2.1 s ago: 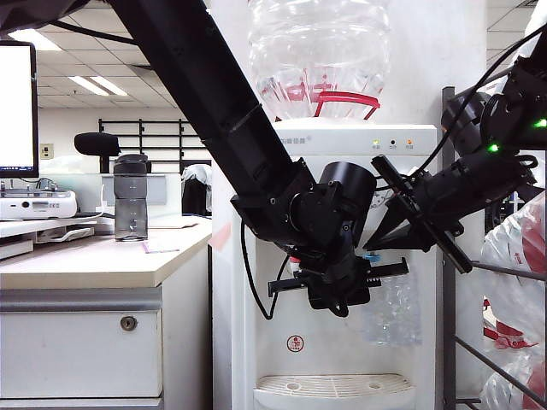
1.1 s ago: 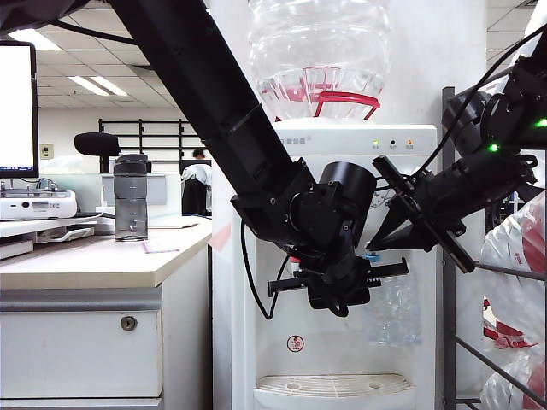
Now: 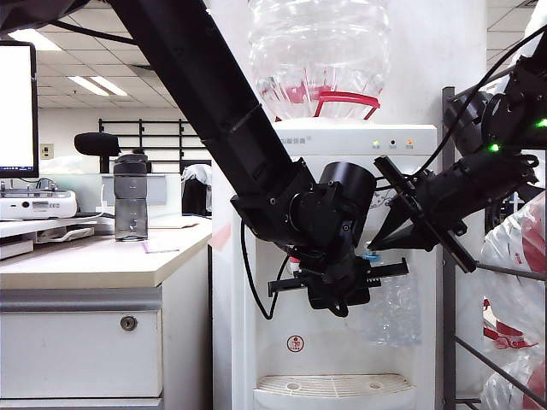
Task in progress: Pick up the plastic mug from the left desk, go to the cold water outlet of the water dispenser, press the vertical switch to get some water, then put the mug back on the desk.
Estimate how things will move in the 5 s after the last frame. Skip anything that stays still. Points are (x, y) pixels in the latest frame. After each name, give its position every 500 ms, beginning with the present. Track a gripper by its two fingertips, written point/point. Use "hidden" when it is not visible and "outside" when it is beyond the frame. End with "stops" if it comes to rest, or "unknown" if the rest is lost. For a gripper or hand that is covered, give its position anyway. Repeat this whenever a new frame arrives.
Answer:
robot's right gripper: (371, 252)/(371, 252) (371, 252)/(371, 252) (372, 252)/(372, 253) (372, 253)/(372, 253) (375, 254)/(375, 254) (375, 255)/(375, 255) (369, 228)/(369, 228) (372, 215)/(372, 215) (381, 223)/(381, 223) (382, 239)/(382, 239) (381, 245)/(381, 245)

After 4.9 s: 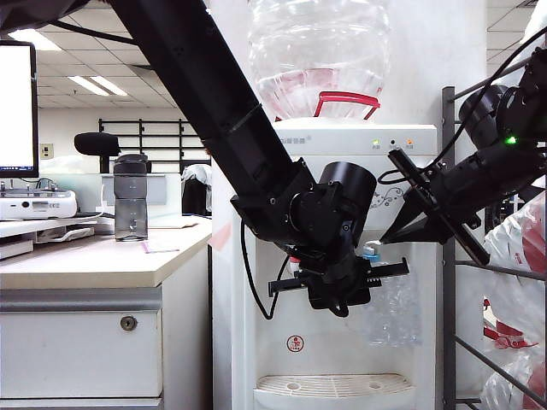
robot's right gripper: (381, 244)/(381, 244) (381, 247)/(381, 247) (383, 250)/(383, 250) (385, 253)/(385, 253) (387, 255)/(387, 255) stops

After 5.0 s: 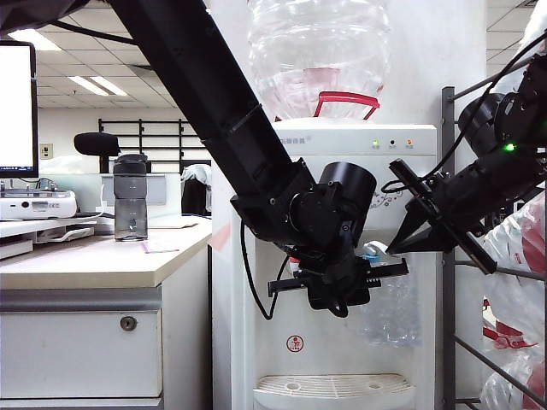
clear plastic mug: (388, 309) (388, 309) (388, 309) (388, 310) (387, 310) (387, 317) (390, 325) (400, 329) (410, 316) (419, 291) (421, 277)
robot's left gripper: (347, 298)/(349, 298) (347, 298)/(349, 298) (347, 298)/(349, 298) (347, 298)/(349, 298) (348, 299)/(350, 299) (348, 302)/(349, 302) (350, 313)/(352, 312) (356, 315)/(357, 315) (365, 306)/(366, 306) (374, 286)/(375, 286) (377, 267)/(378, 266)
robot's right gripper: (388, 257)/(388, 257) (388, 257)/(388, 257) (386, 246)/(386, 246) (387, 209)/(387, 209) (387, 182)/(387, 182) (388, 182)/(388, 182) (388, 174)/(388, 174) (394, 164)/(394, 164) (410, 156)/(410, 156) (414, 154)/(414, 154) (416, 134)/(416, 134)

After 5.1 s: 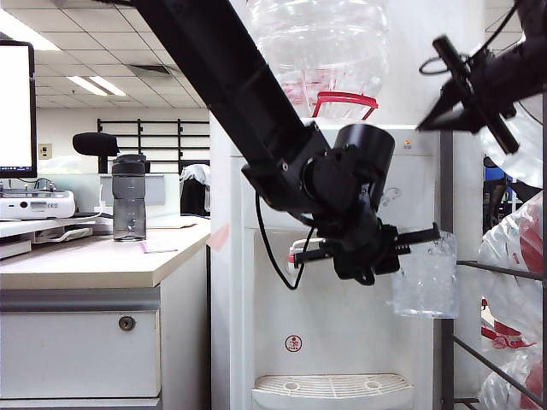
clear plastic mug: (421, 276) (425, 250) (459, 215) (460, 172) (447, 112) (369, 24) (247, 1) (172, 91) (131, 174) (123, 222) (127, 231)
robot's left gripper: (377, 265)/(378, 265) (379, 244)/(380, 243) (410, 216)/(412, 216) (410, 176)/(412, 176) (403, 117)/(405, 117) (333, 35)/(334, 34) outside (162, 63)/(163, 63) (95, 161)/(96, 161) (83, 211)/(85, 211) (88, 224)/(89, 224)
robot's right gripper: (416, 130)/(416, 130) (414, 96)/(414, 96) (423, 62)/(423, 62) (438, 21)/(438, 21) outside outside outside outside outside stops

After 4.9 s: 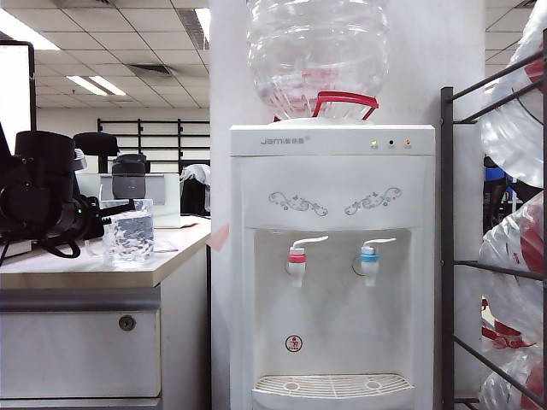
robot's left gripper: (88, 224)/(89, 224) (77, 225)/(101, 221) (73, 223)/(97, 221) (77, 173)/(78, 173) (34, 8)/(35, 8) (12, 37)/(13, 36) (0, 79)/(1, 79) outside outside outside outside

